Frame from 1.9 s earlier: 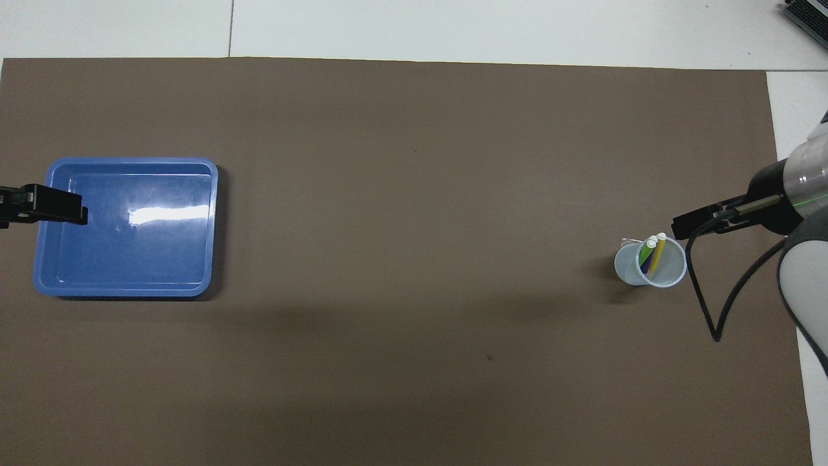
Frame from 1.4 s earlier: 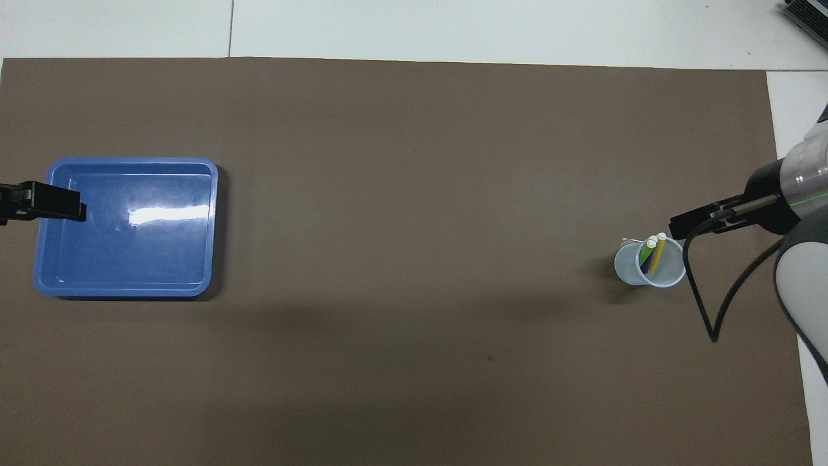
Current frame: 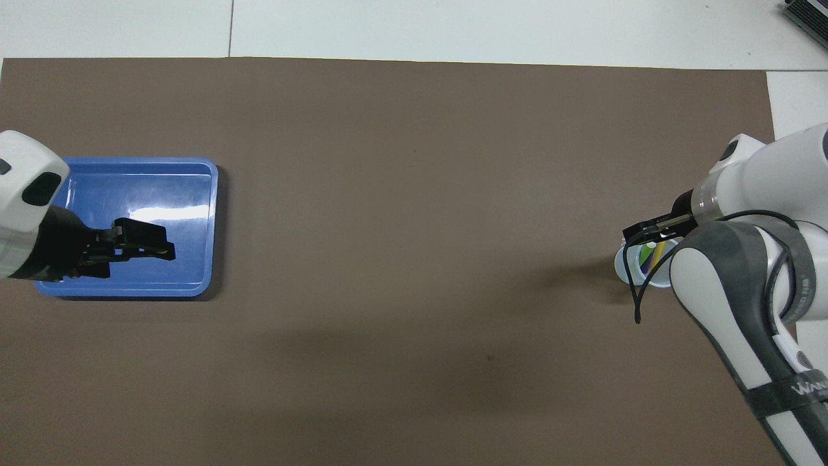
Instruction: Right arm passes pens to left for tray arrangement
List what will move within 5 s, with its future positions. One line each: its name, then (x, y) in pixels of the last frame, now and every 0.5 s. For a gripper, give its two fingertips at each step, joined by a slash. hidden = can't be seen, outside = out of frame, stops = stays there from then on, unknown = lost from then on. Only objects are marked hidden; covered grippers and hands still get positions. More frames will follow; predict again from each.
green pen: (644, 255) (644, 255) (644, 255) (644, 255) (644, 255) (644, 256) (646, 259) (663, 263) (669, 263) (604, 250) (465, 226)
robot's left gripper: (180, 256)/(119, 274) (232, 264)/(179, 294) (258, 266)/(226, 311) (273, 257)/(260, 311) (301, 256)/(293, 312) (301, 254)/(298, 312) (311, 263)/(305, 321) (318, 270)/(305, 323) (309, 263)/(302, 322) (302, 247)/(303, 311) (331, 245)/(339, 308)
robot's right gripper: (672, 231)/(630, 240) (671, 241)/(634, 239) (662, 247)/(631, 239) (660, 256)/(634, 249) (662, 253)/(636, 246) (659, 251)/(638, 246) (658, 250)/(648, 248) (674, 254)/(664, 252) (703, 250)/(691, 250) (606, 244)/(595, 242) (473, 223)/(464, 217)

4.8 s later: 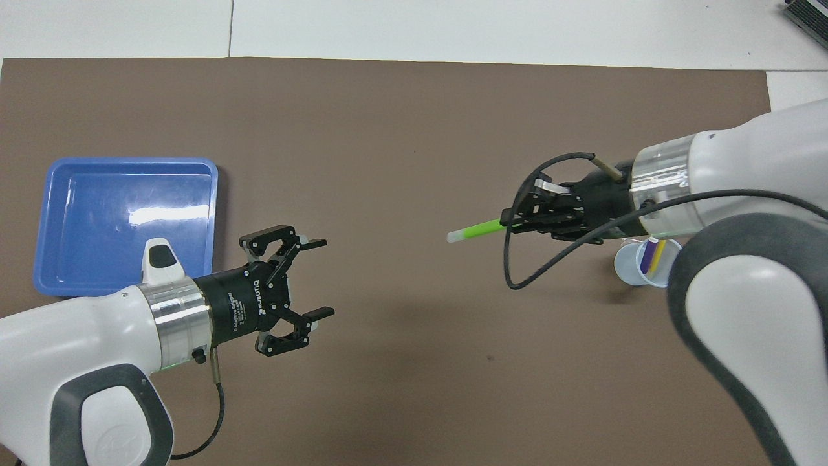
green pen: (484, 228) (424, 225) (371, 231) (370, 234) (370, 234) (370, 235) (370, 236) (367, 245) (370, 251) (324, 274) (233, 281)
robot's left gripper: (319, 241)/(326, 304) (348, 243)/(358, 305) (363, 237)/(379, 295) (367, 221)/(385, 278) (376, 220)/(390, 270) (377, 218)/(391, 270) (379, 223)/(389, 259) (373, 231)/(376, 243) (378, 238)/(380, 249) (340, 260)/(338, 270) (249, 288)/(240, 292)
robot's right gripper: (517, 225)/(508, 220) (421, 232)/(413, 225) (399, 237)/(392, 229) (397, 239)/(389, 231) (397, 239)/(390, 232) (396, 240)/(389, 232) (396, 241)/(389, 233) (391, 246)/(383, 239) (404, 247)/(385, 227) (477, 257)/(431, 230) (615, 240)/(563, 249)

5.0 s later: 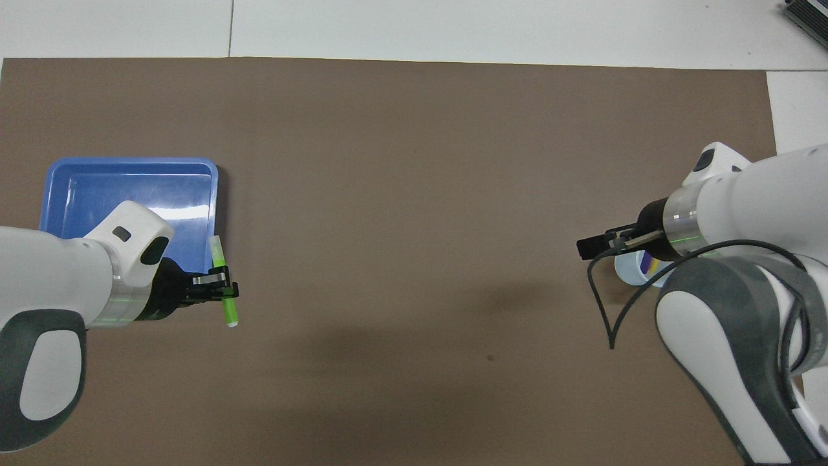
green pen: (225, 281) (185, 264) (149, 235) (161, 226) (176, 224) stops
yellow pen: (656, 256) (656, 256) (656, 256) (656, 256) (656, 256) (655, 255) (655, 256) (655, 256) (655, 256) (658, 254) (675, 245)
robot's left gripper: (241, 289)/(232, 292) (158, 279)/(148, 278) (153, 239)/(144, 239) (171, 231)/(163, 231) (179, 230)/(171, 230) (188, 231)/(158, 230) (180, 227)/(147, 227) (169, 209)/(133, 215) (195, 192)/(154, 220) (209, 185)/(170, 231) (223, 188)/(191, 245)
robot's right gripper: (626, 237)/(574, 248) (669, 227)/(628, 254) (667, 230)/(632, 254) (669, 238)/(640, 255) (665, 241)/(648, 250) (659, 244)/(658, 245) (666, 238)/(649, 246) (665, 232)/(646, 240) (658, 236)/(648, 240) (658, 237)/(650, 240) (690, 211)/(681, 216)

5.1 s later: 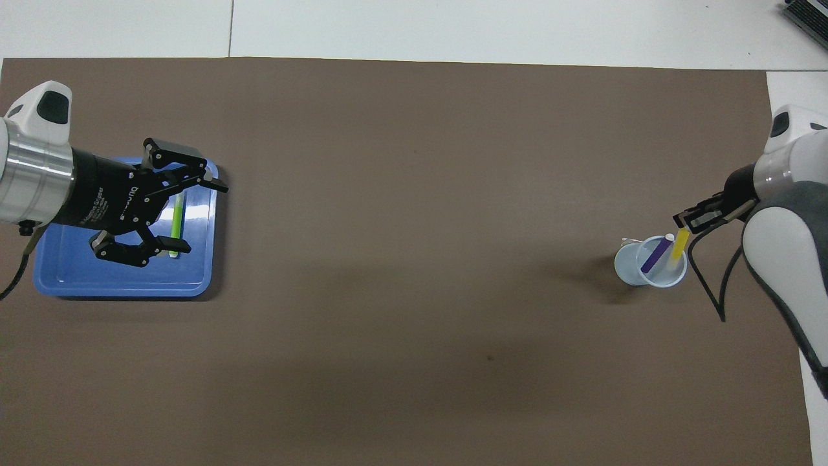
yellow pen: (679, 242) (602, 236) (461, 241) (362, 256) (350, 259) (349, 259) (349, 259) (350, 254) (353, 252) (352, 255) (261, 264)
robot's left gripper: (229, 188)/(198, 248) (240, 189)/(216, 254) (238, 176)/(230, 246) (295, 184)/(297, 252) (310, 209)/(322, 273) (331, 221)/(346, 283) (343, 233)/(354, 280) (349, 248)/(351, 261) (349, 249)/(352, 261) (342, 254)/(341, 267) (260, 283)/(251, 290)
robot's right gripper: (689, 206)/(680, 212) (588, 208)/(577, 210) (463, 215)/(453, 212) (385, 239)/(376, 234) (379, 241)/(370, 235) (380, 241)/(370, 235) (380, 241)/(371, 235) (379, 240)/(370, 234) (383, 239)/(372, 232) (475, 256)/(430, 229) (612, 251)/(557, 249)

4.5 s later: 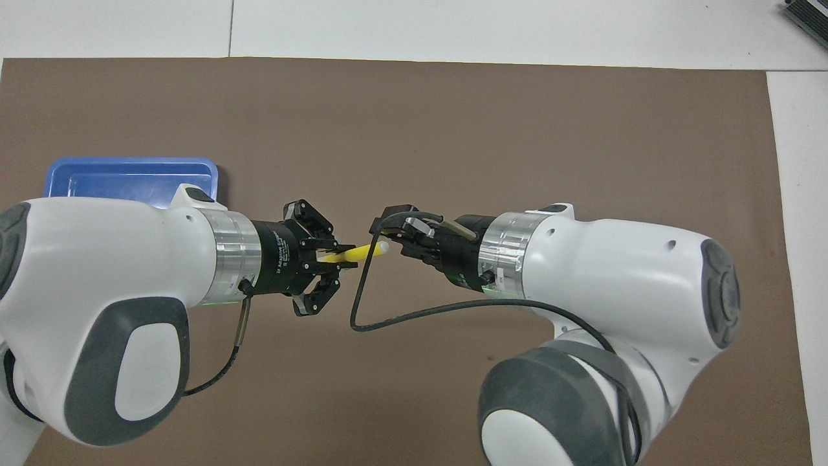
yellow pen: (352, 255) (260, 264) (169, 272) (92, 276) (94, 255) (116, 242) (132, 233) stops
purple pen: hidden hidden hidden (655, 256) (655, 256) (655, 256) (660, 257) (666, 257) (648, 258) (584, 261) (456, 263)
robot's left gripper: (342, 254)/(341, 267) (260, 283)/(250, 290) (156, 281)/(145, 282) (101, 274)/(89, 273) (105, 249)/(95, 249) (125, 237)/(115, 237) (141, 231)/(133, 230) (142, 227)/(133, 227) (146, 225)/(127, 224) (137, 220)/(108, 218) (128, 211)/(90, 222)
robot's right gripper: (476, 256)/(431, 229) (612, 251)/(557, 249) (683, 247)/(630, 252) (690, 240)/(640, 246) (682, 239)/(642, 245) (676, 239)/(652, 242) (670, 238)/(660, 239) (689, 239)/(678, 240) (672, 235)/(660, 239) (571, 240)/(560, 241) (489, 240)/(479, 238)

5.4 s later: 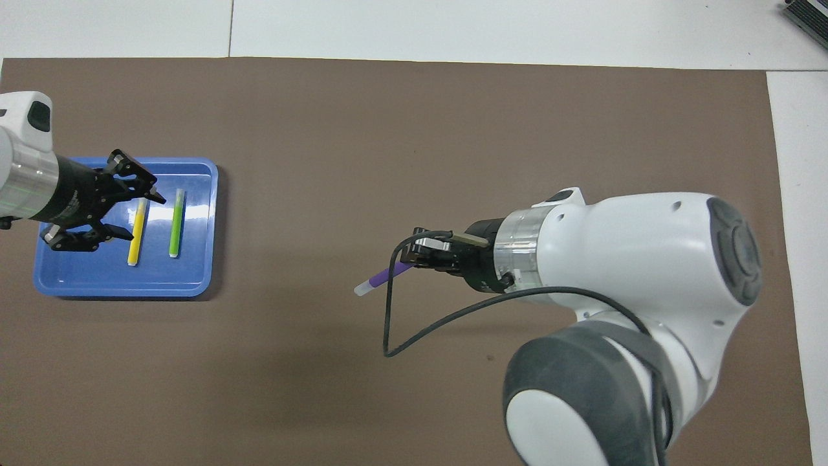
purple pen: (388, 274) (356, 286) (342, 281) (320, 277) stops
robot's left gripper: (154, 198)/(123, 231) (185, 196)/(178, 242) (241, 218)/(240, 264) (266, 223)/(272, 289) (297, 249)/(306, 314) (308, 251)/(320, 314) (313, 253)/(326, 315) (320, 263)/(329, 308) (329, 283)/(330, 289) stops
robot's right gripper: (419, 258)/(408, 254) (385, 273)/(375, 269) (357, 273)/(347, 269) (352, 270)/(342, 265) stops

